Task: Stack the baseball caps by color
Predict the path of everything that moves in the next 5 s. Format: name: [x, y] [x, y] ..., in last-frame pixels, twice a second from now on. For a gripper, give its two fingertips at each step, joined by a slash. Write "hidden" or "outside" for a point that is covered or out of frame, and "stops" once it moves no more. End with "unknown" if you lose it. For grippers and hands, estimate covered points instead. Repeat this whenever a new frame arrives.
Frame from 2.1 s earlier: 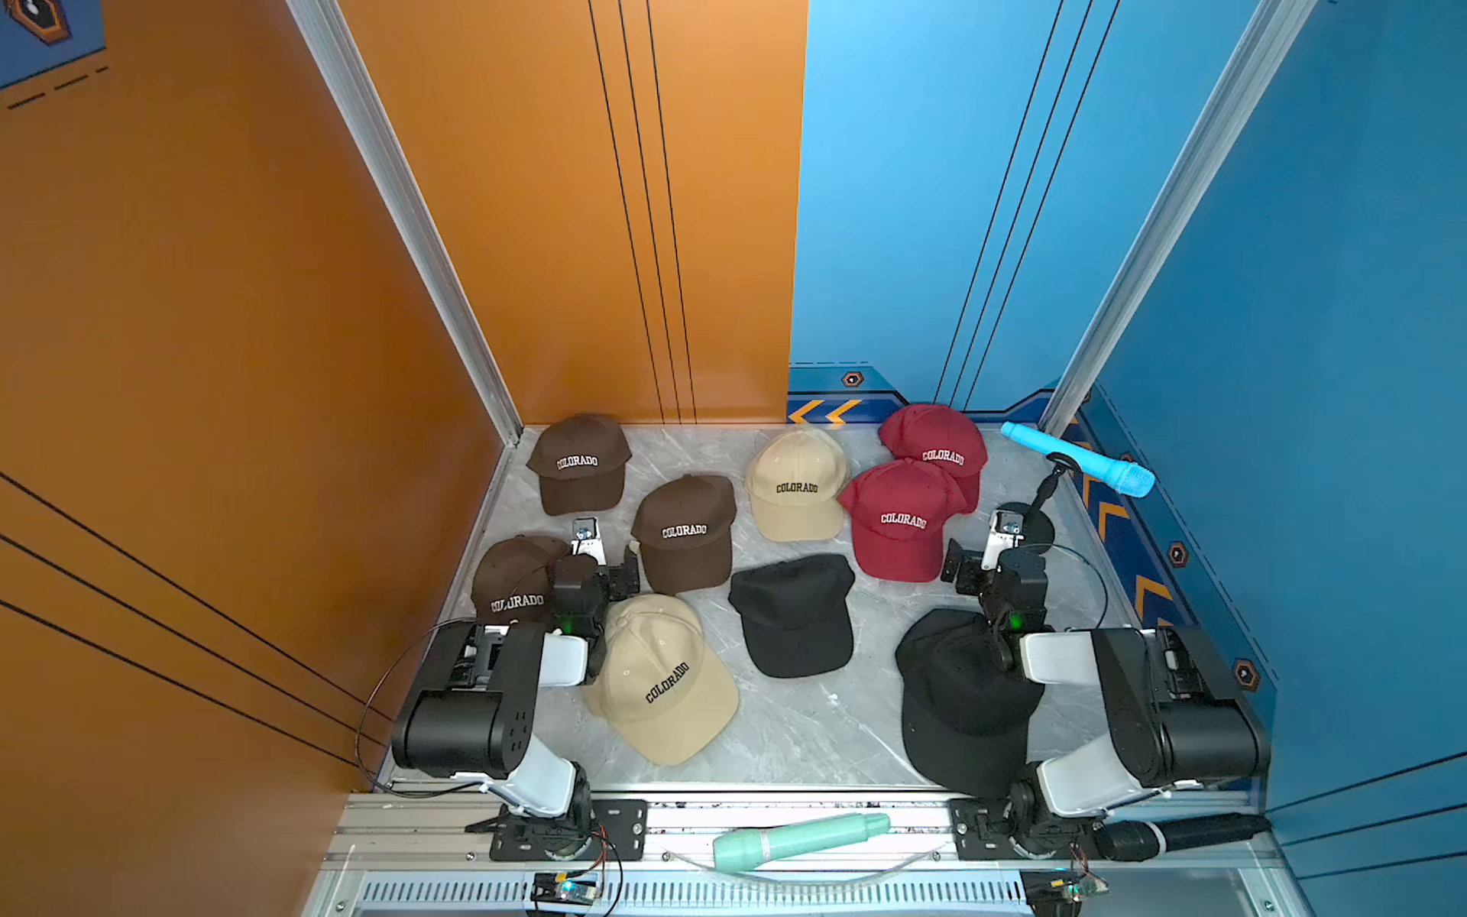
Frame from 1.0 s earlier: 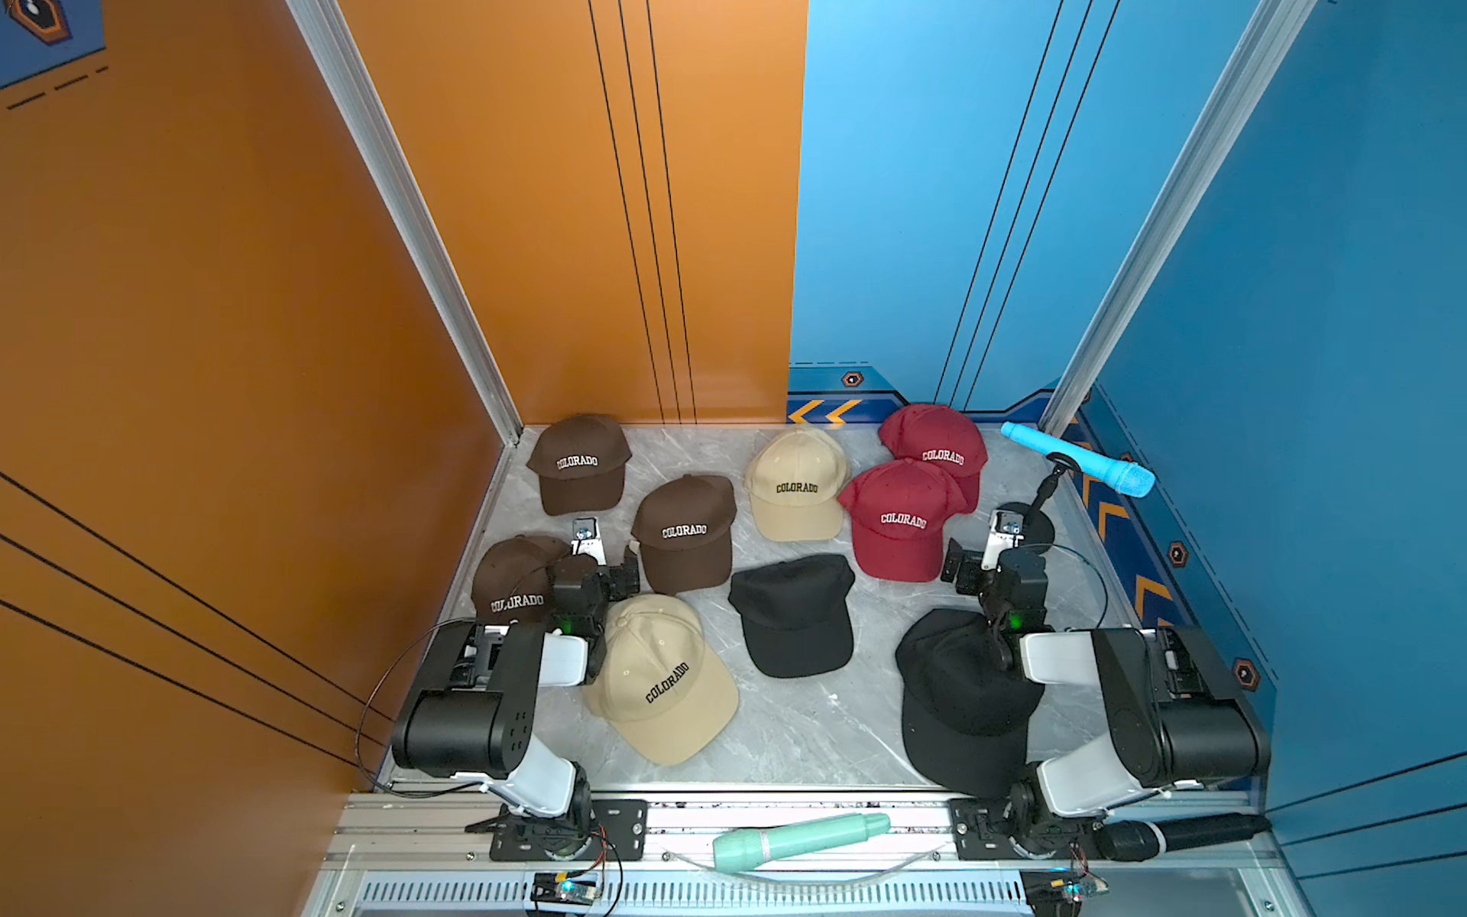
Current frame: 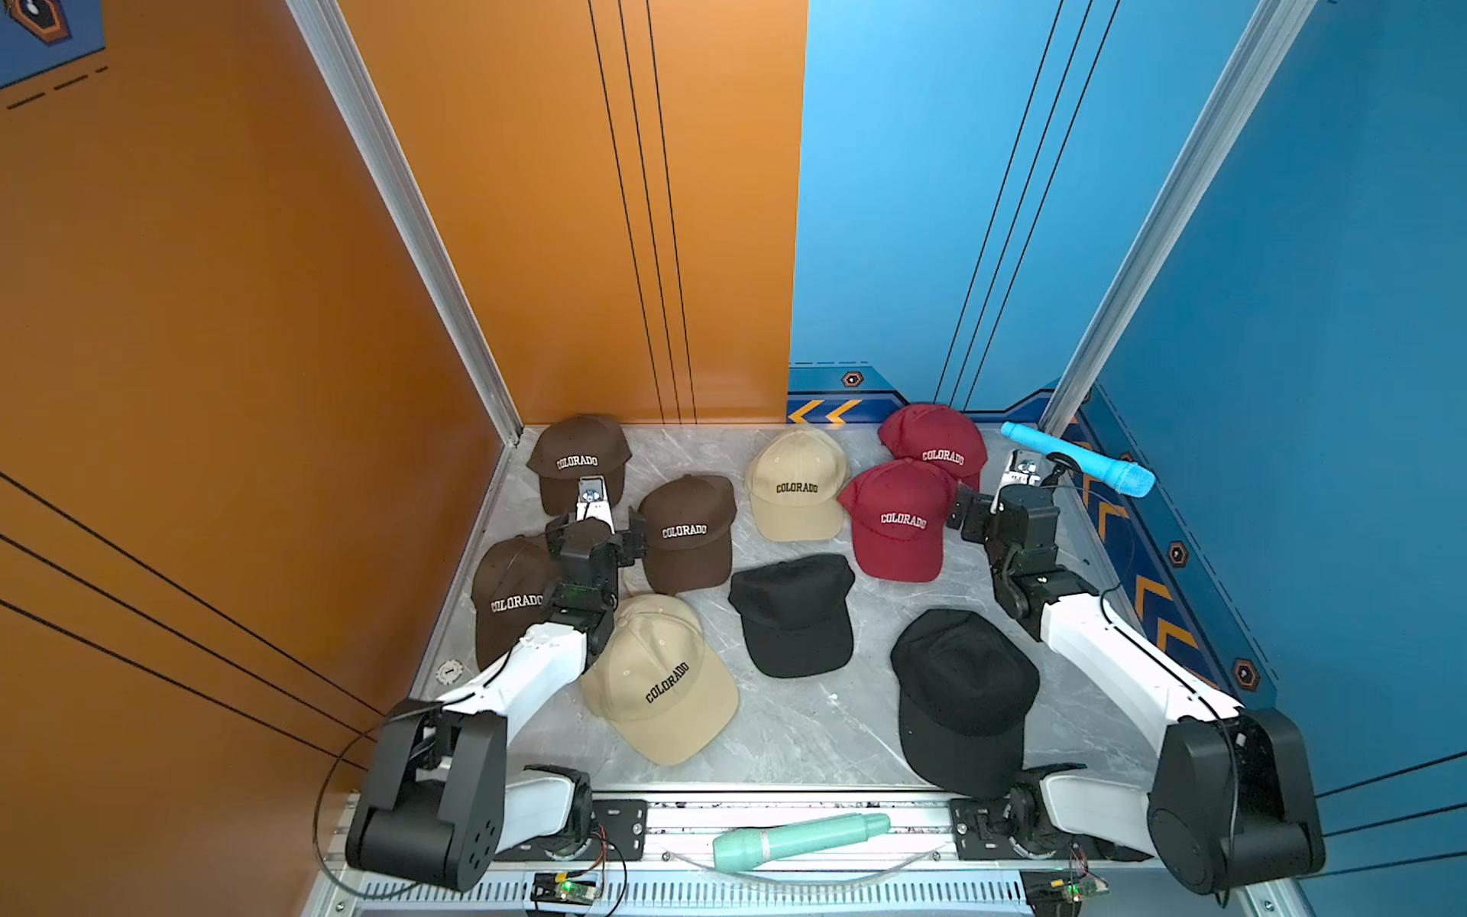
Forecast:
tan Colorado cap: [660, 676] [660, 676] [660, 676] [660, 676] [660, 676] [660, 676] [660, 677] [658, 677] [658, 669] [678, 665] [693, 671]
robot's left gripper: [570, 514]/[629, 510] [607, 522]/[669, 510] [596, 619]/[657, 587] [590, 649]/[645, 609] [598, 642]/[653, 603] [598, 656]/[653, 618] [600, 658]/[650, 629] [605, 657]/[644, 638] [631, 632]/[641, 627] [659, 622]/[671, 620] [678, 629]/[690, 629]
robot's right gripper: [963, 490]/[1025, 502] [946, 478]/[1008, 493] [900, 501]/[958, 506] [890, 495]/[946, 500] stops

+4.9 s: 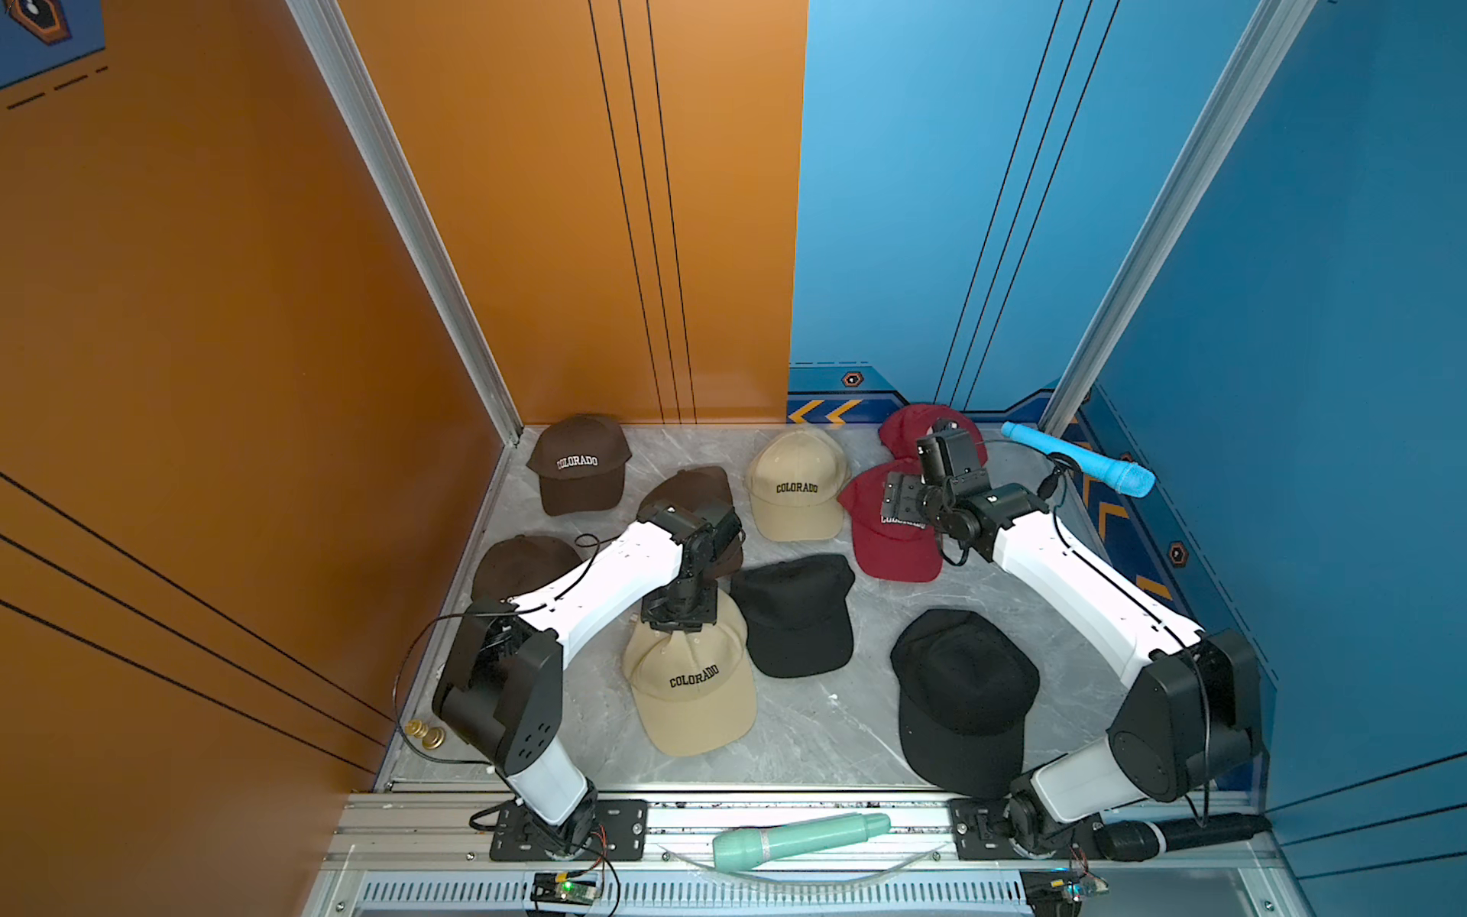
tan Colorado cap: [690, 672] [716, 664] stops
black cap: [793, 612] [819, 614] stops
robot's left gripper: [675, 630]/[687, 631] [708, 622]/[721, 624] [689, 616]/[733, 623] [675, 569]/[728, 566] [669, 532]/[728, 523] [679, 518]/[736, 507] [676, 506]/[732, 493] [658, 493]/[713, 477] [669, 496]/[724, 480] [723, 539]/[779, 538] [758, 539]/[817, 546]
robot's right gripper: [889, 491]/[945, 498] [906, 492]/[963, 502] [900, 493]/[959, 501] [878, 486]/[936, 491] [859, 474]/[917, 477] [827, 470]/[882, 471] [819, 457]/[873, 457] [819, 458]/[873, 457] [866, 489]/[926, 488] [949, 601]/[1018, 616] [960, 634]/[1024, 662]

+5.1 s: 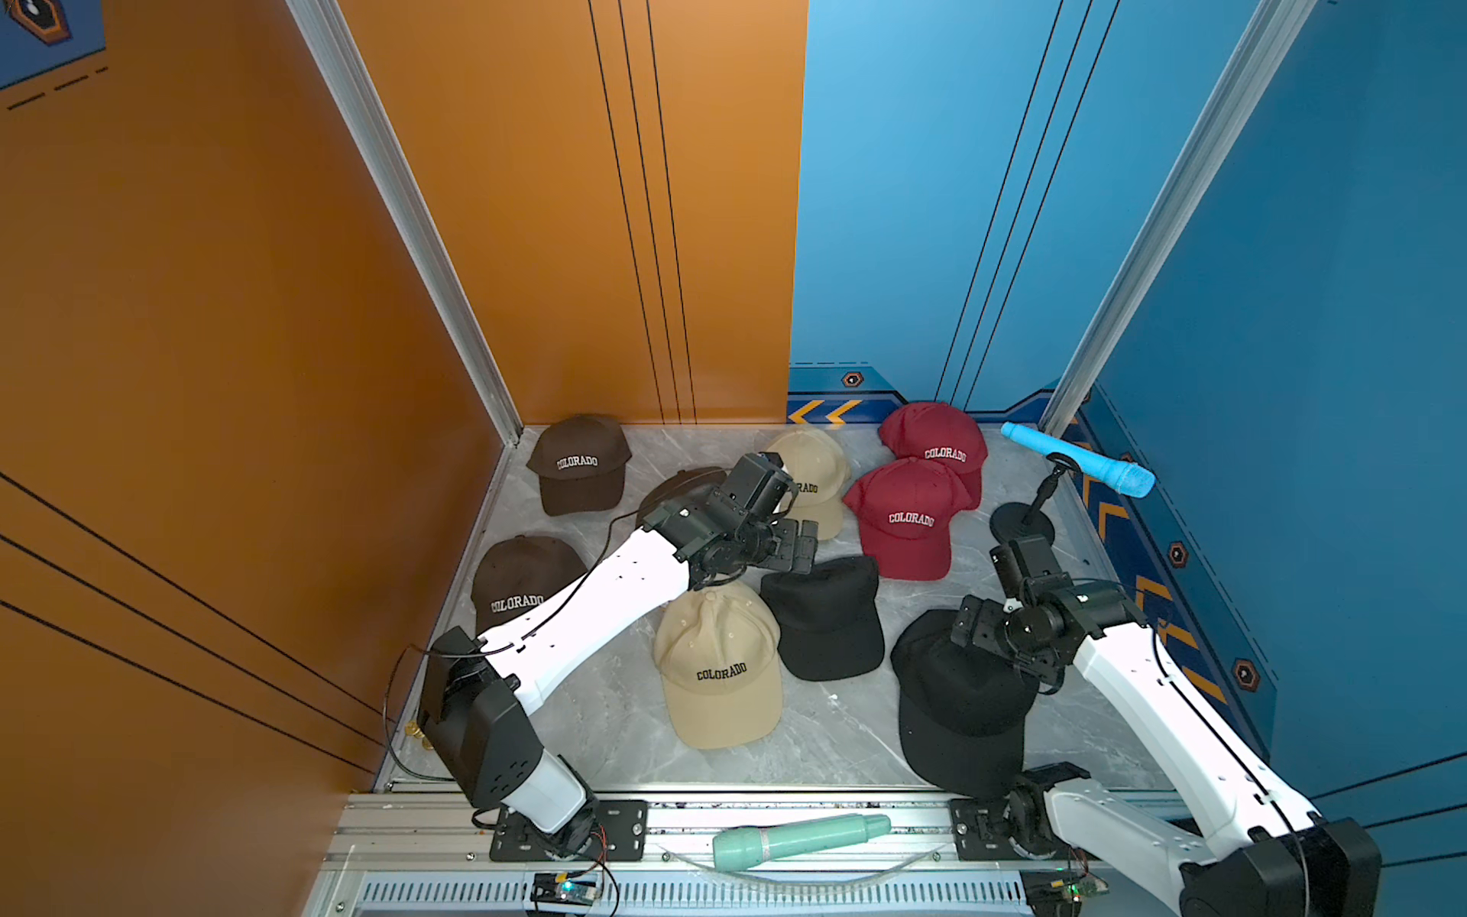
black cap: [963, 697] [963, 697] [953, 697] [942, 693] [954, 667] [955, 647] [954, 604] [940, 574] [868, 560] [826, 566] [809, 596]
robot's left gripper: [757, 538]/[815, 546] [754, 535]/[812, 542] [745, 528]/[803, 534] [738, 522]/[795, 527] [738, 518]/[795, 521] [738, 508]/[795, 510] [732, 499]/[789, 499] [726, 496]/[783, 496] [688, 504]/[745, 501] [641, 517]/[700, 509] [630, 518]/[687, 508]
robot's right gripper: [959, 633]/[1023, 662] [951, 637]/[1011, 661] [959, 644]/[997, 659] [974, 652]/[977, 653] [980, 612]/[982, 612] [981, 598]/[982, 599] [973, 558]/[975, 558] [955, 527]/[957, 527] [885, 512]/[886, 512] [832, 521]/[834, 521] [829, 547]/[830, 547]

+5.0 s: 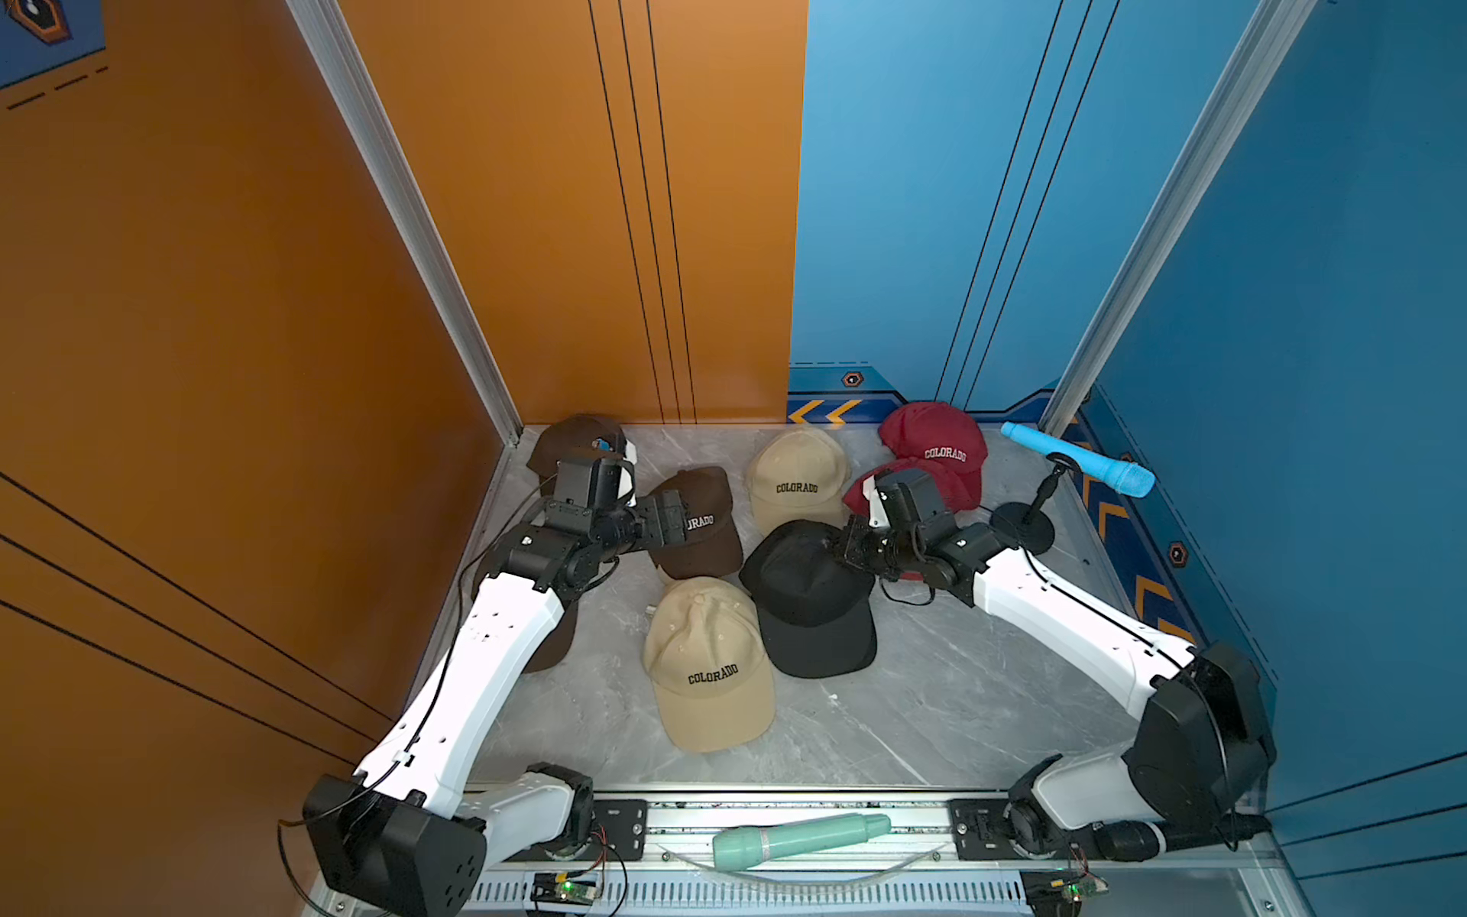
black cap: [809, 596] [816, 605] [812, 600] [814, 598] [814, 602] [816, 617] [826, 635] [828, 639] [849, 655] [860, 663] [860, 663]
black cap: [816, 614] hidden hidden hidden hidden hidden hidden hidden [871, 630] stops
robot's left gripper: [630, 518]/[687, 508] [628, 519]/[685, 509] [628, 520]/[684, 508] [627, 523]/[683, 509] [616, 537]/[673, 523] [606, 546]/[663, 531] [611, 549]/[667, 534] [601, 570]/[657, 555] [594, 572]/[650, 556] [596, 572]/[652, 555] [598, 561]/[654, 545]
robot's right gripper: [829, 547]/[830, 547] [845, 551]/[846, 552] [840, 543]/[841, 543] [813, 529]/[862, 537] [768, 527]/[818, 522] [779, 567]/[828, 555] [793, 572]/[844, 556] [744, 590]/[789, 566] [790, 616]/[830, 586] [798, 628]/[839, 596] [761, 642]/[782, 632]

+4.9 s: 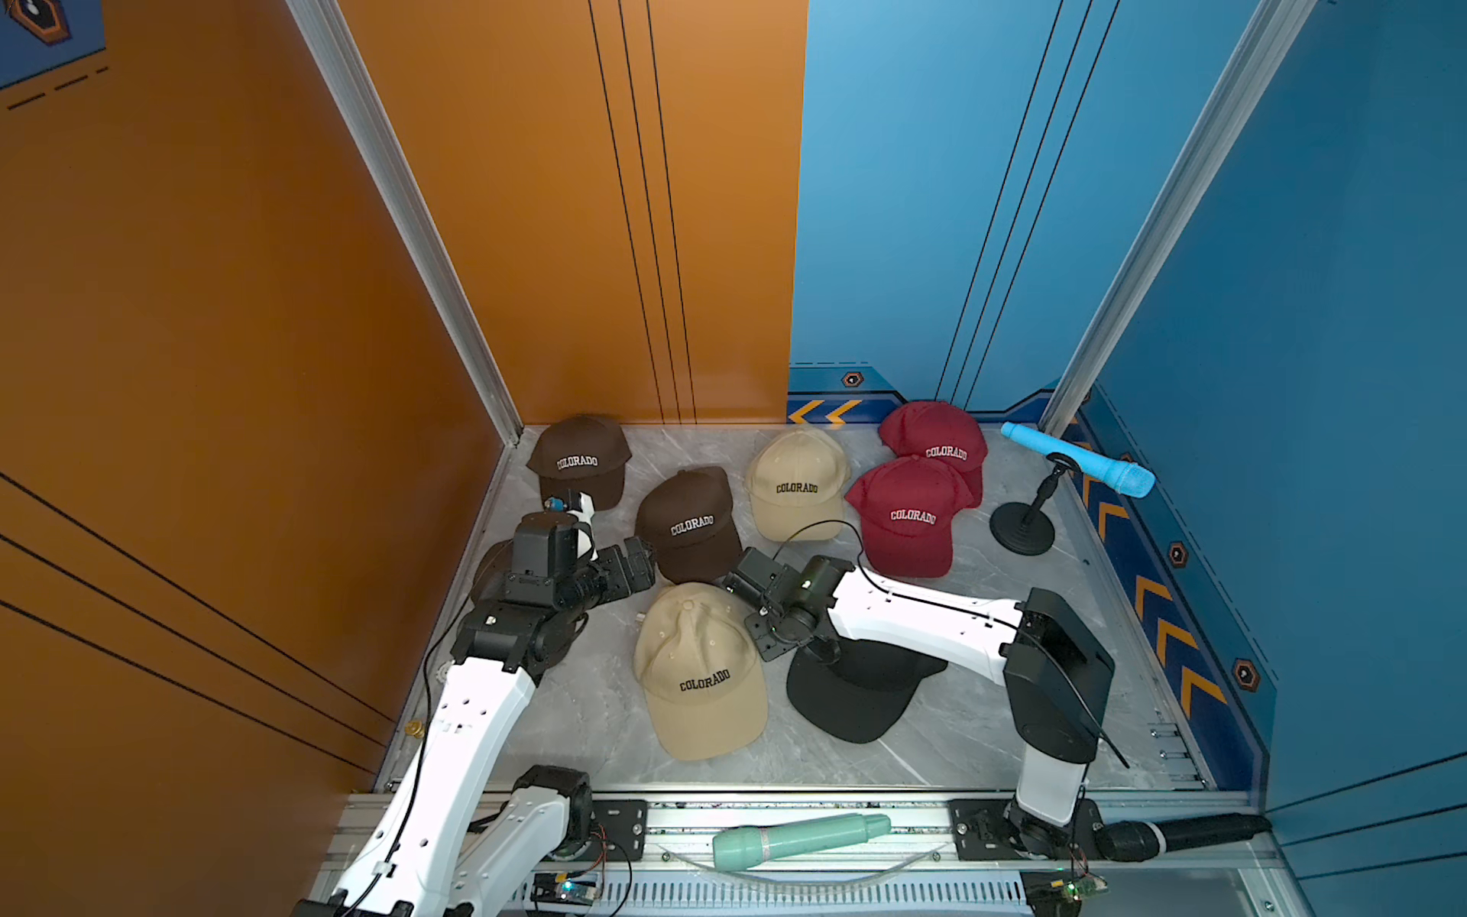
black cap: [860, 663] [864, 663] [908, 663] [940, 660] stops
robot's left gripper: [597, 566]/[653, 550] [601, 552]/[656, 537] [605, 550]/[659, 534] [616, 528]/[669, 513] [660, 521]/[713, 510] [672, 542]/[729, 529] [700, 517]/[758, 504] [763, 461]/[813, 455] [773, 460]/[821, 457] [775, 465]/[823, 464] [791, 470]/[807, 470]
robot's right gripper: [763, 638]/[787, 625] [779, 670]/[792, 665] [827, 692]/[840, 688] [880, 696]/[895, 692] [837, 623]/[888, 615] [866, 542]/[920, 546] [860, 514]/[921, 521] [886, 520]/[948, 529] [903, 519]/[966, 530] [915, 519]/[978, 530] [932, 515]/[997, 529]

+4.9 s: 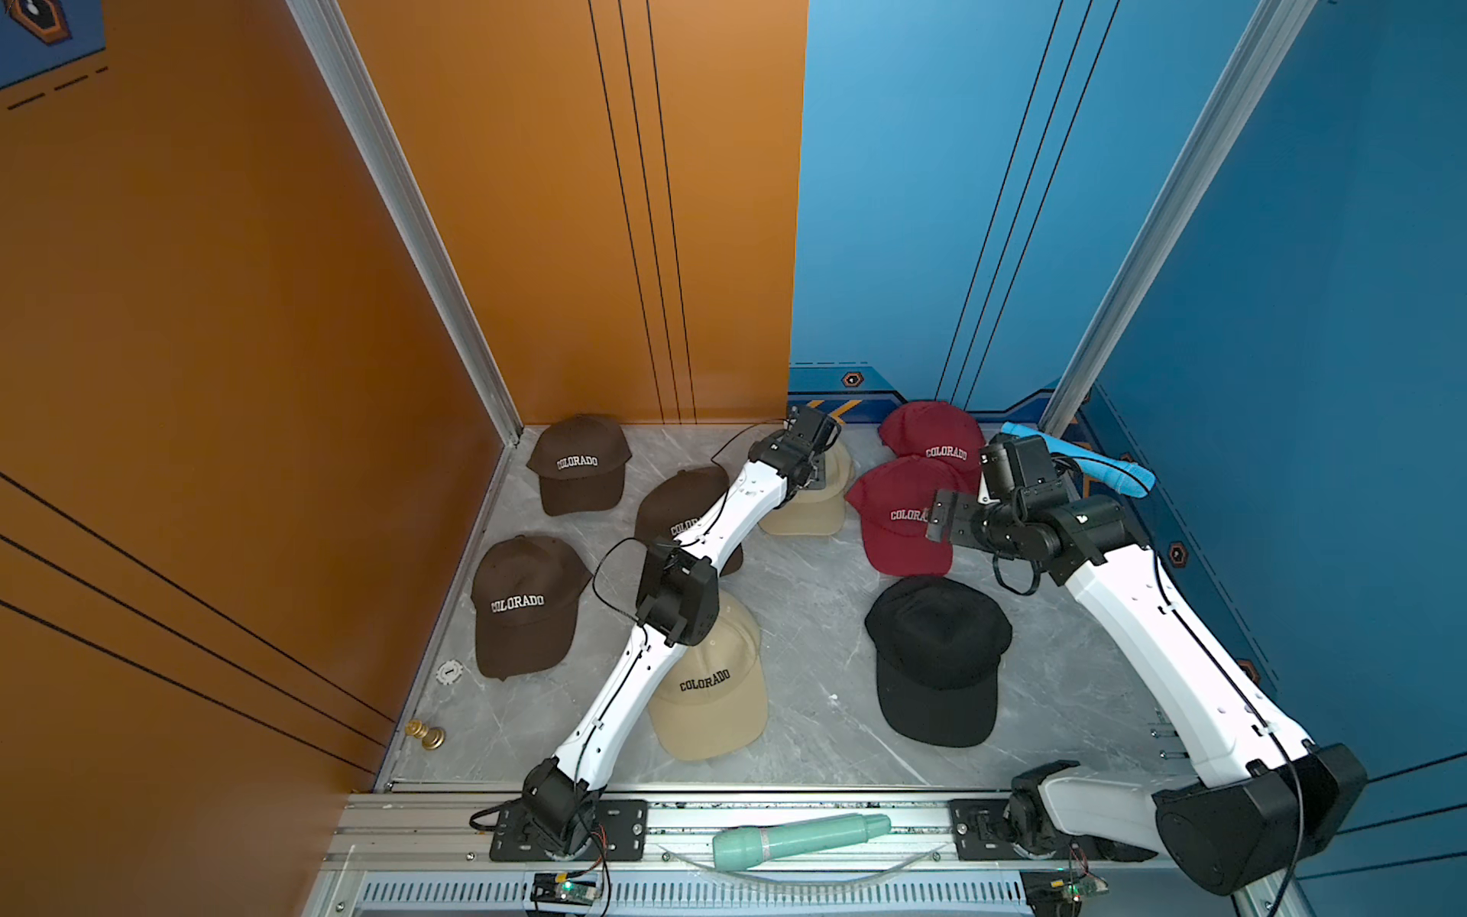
tan Colorado cap: [802, 479] [802, 479] [802, 463] [779, 453] [731, 477] [695, 575] [690, 626] [688, 643] [700, 654] [710, 661] [717, 665]
robot's left gripper: [787, 470]/[811, 470] [799, 473]/[800, 473] [800, 452]/[801, 452] [788, 425]/[790, 425] [722, 476]/[723, 476] [683, 579]/[684, 578] [683, 628]/[684, 627] [680, 645]/[682, 645] [690, 655]/[691, 654] [707, 660]/[708, 659] [715, 665]/[716, 665]
robot's right gripper: [931, 516]/[996, 529] [935, 520]/[1000, 534] [939, 533]/[1004, 549] [941, 537]/[1005, 555] [910, 544]/[975, 555] [890, 538]/[956, 544] [931, 568]/[998, 573] [936, 589]/[1002, 593] stops

